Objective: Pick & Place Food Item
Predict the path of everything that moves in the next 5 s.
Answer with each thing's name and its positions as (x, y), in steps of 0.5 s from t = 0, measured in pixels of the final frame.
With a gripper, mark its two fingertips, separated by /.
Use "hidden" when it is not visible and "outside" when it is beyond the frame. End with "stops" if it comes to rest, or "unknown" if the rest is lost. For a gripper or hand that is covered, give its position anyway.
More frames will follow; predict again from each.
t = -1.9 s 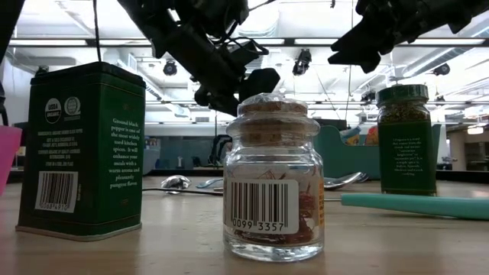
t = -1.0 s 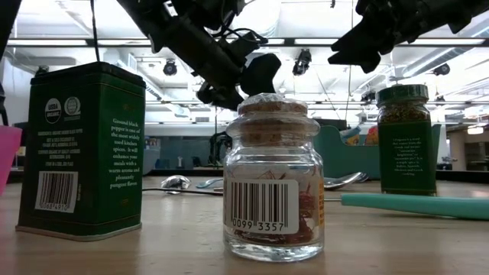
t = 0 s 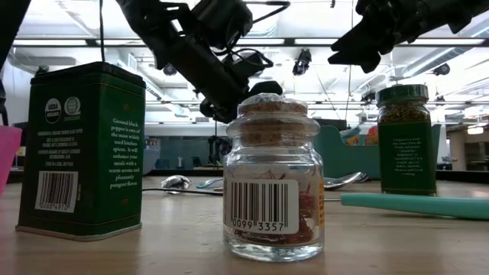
white-labelled spice bottle: hidden hidden hidden hidden hidden (241, 112) (180, 80) (111, 60) (53, 29) hidden hidden
robot's left gripper: (253, 129)/(279, 133) (257, 127)/(278, 131) (261, 127)/(273, 129) (261, 127)/(274, 129) (261, 123)/(274, 124) (242, 90)/(254, 89) (184, 56)/(196, 51) (134, 40)/(141, 30) outside outside outside

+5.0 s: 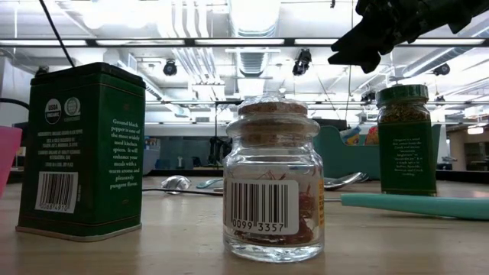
green black pepper tin: (83, 152) (83, 152) (83, 152) (83, 152) (83, 152) (83, 152) (83, 152) (83, 152) (83, 152) (81, 152) (71, 153)
robot's left gripper: outside outside outside outside (23, 8)/outside outside outside (127, 45)/outside (123, 76)/outside (118, 121)/outside (109, 143)/outside

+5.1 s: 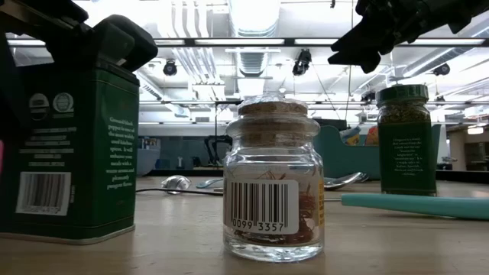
green black pepper tin: (67, 153) (55, 152) (40, 83) (26, 14) hidden hidden hidden hidden hidden hidden hidden
robot's left gripper: (103, 143)/(12, 141) (90, 141)/(45, 140) (98, 123)/(58, 117) outside outside outside outside outside outside outside outside

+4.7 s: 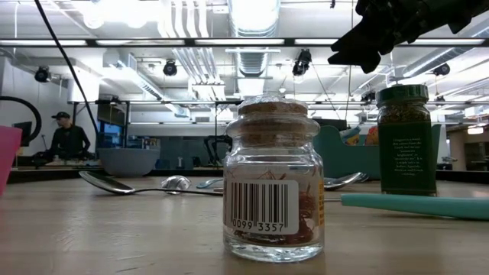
robot's left gripper: outside outside outside outside outside outside (249, 59)/outside (295, 121)/(258, 81) (298, 138)/(270, 113) (303, 168)/(280, 168) (299, 169)/(284, 169)

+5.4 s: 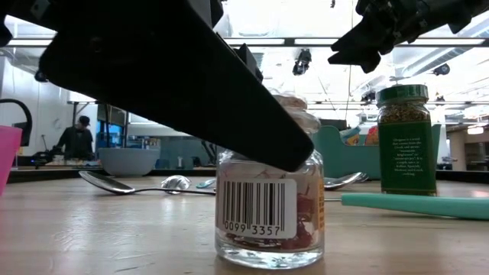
corked glass saffron jar: (270, 180) (270, 181) (247, 147) (190, 61) (109, 0) (31, 0) hidden hidden hidden hidden hidden
robot's left gripper: (299, 168)/(285, 166) (299, 168)/(283, 166) (298, 146)/(283, 134) (256, 64)/(239, 32) outside (69, 4)/outside outside outside outside outside outside

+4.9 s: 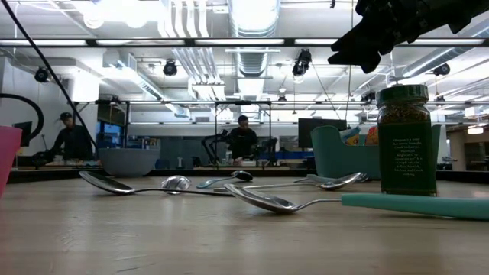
robot's left gripper: outside outside outside outside outside outside (209, 17)/outside outside (224, 29)/(217, 7) (222, 39)/(219, 21) (222, 41)/(218, 23)

